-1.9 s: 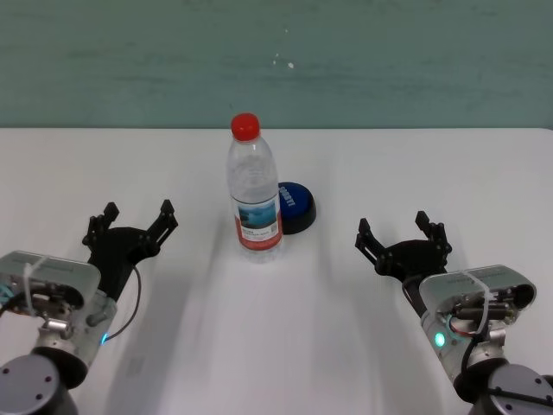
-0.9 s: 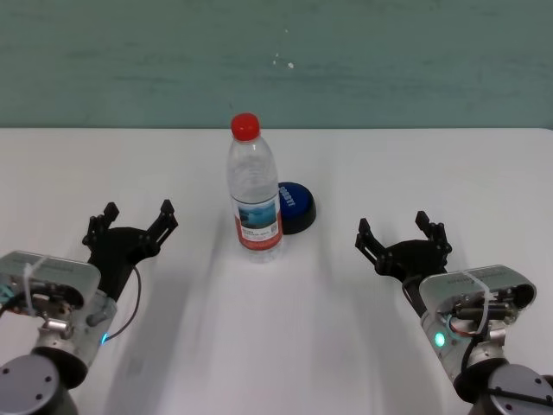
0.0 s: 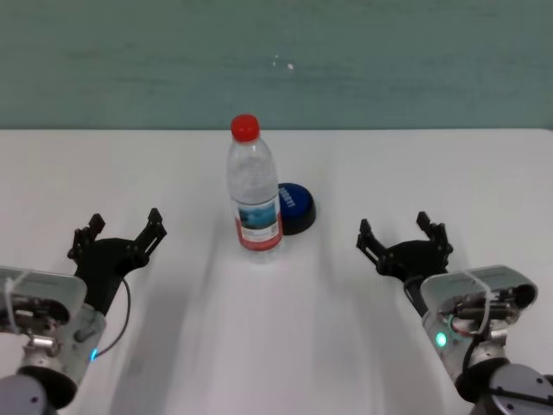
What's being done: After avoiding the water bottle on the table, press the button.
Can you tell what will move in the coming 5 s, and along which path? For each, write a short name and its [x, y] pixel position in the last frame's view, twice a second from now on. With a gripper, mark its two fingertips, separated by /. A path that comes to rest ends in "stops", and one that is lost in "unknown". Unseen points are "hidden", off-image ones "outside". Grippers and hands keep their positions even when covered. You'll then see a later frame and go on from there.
robot's left gripper: [85, 208]/[143, 214] [82, 223]/[144, 229] [107, 241]/[168, 253] [131, 251]/[189, 273] [136, 253]/[193, 282] [126, 264]/[181, 294] [122, 270]/[174, 302] [120, 266]/[171, 299] [104, 253]/[154, 286] [78, 235]/[126, 270] [68, 207]/[115, 242]

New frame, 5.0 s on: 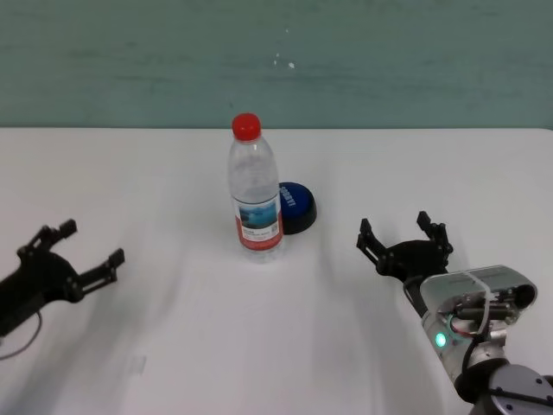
robot's left gripper: [68, 207]/[115, 242] [77, 172]/[123, 206] [103, 149]/[146, 183] [134, 137]/[173, 172] [153, 133]/[191, 168] [166, 130]/[203, 164] [175, 127]/[212, 162] [167, 129]/[205, 161] [144, 135]/[184, 167] [135, 148]/[178, 183] [132, 164]/[178, 199]

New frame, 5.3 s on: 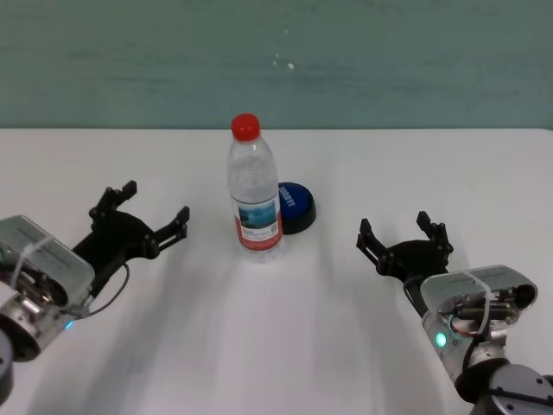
robot's left gripper: [133, 171]/[181, 204] [149, 184]/[200, 215] [159, 198]/[212, 228] [168, 220]/[223, 248] [169, 237]/[224, 266] [148, 237]/[203, 268] [132, 239]/[188, 268] [133, 247]/[188, 276] [136, 251]/[190, 281] stops

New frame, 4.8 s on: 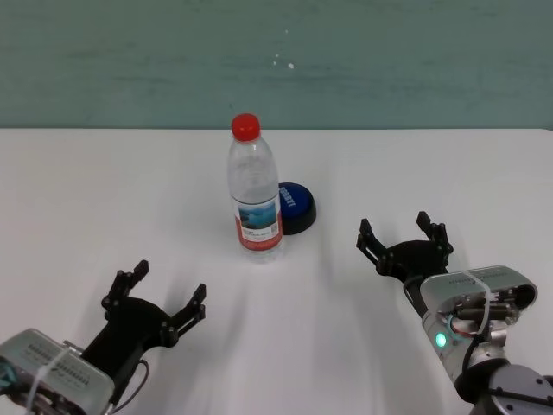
robot's right gripper: [364, 214]/[419, 208] [361, 211]/[416, 204] [357, 206]/[412, 196] [356, 210]/[411, 196] [358, 220]/[412, 204] [353, 233]/[406, 214] [339, 253]/[389, 229] [333, 259]/[383, 236] [333, 256]/[382, 236] [335, 255]/[385, 233] [335, 261]/[384, 233]

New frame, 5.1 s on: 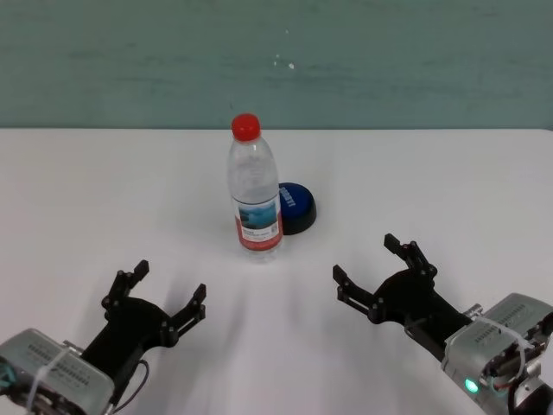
robot's right gripper: [335, 263]/[384, 234] [338, 271]/[386, 241] [340, 268]/[389, 239] [339, 247]/[387, 223] [341, 220]/[388, 198] [342, 204]/[388, 182] [333, 204]/[379, 180] [332, 205]/[378, 181] [334, 200]/[379, 176] [329, 186]/[372, 159] [313, 178]/[352, 149]

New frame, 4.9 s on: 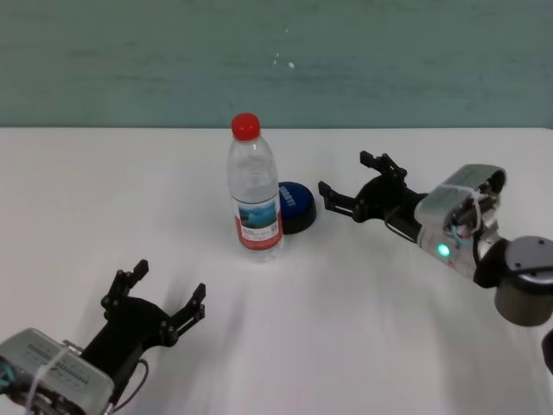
robot's right gripper: [316, 179]/[356, 151] [305, 175]/[342, 147] [301, 173]/[337, 146] [298, 172]/[333, 146] [292, 171]/[328, 145] [286, 174]/[321, 148] [286, 180]/[320, 155] [286, 185]/[320, 160] [285, 176]/[321, 151] [290, 160]/[327, 134] [299, 154]/[338, 129]

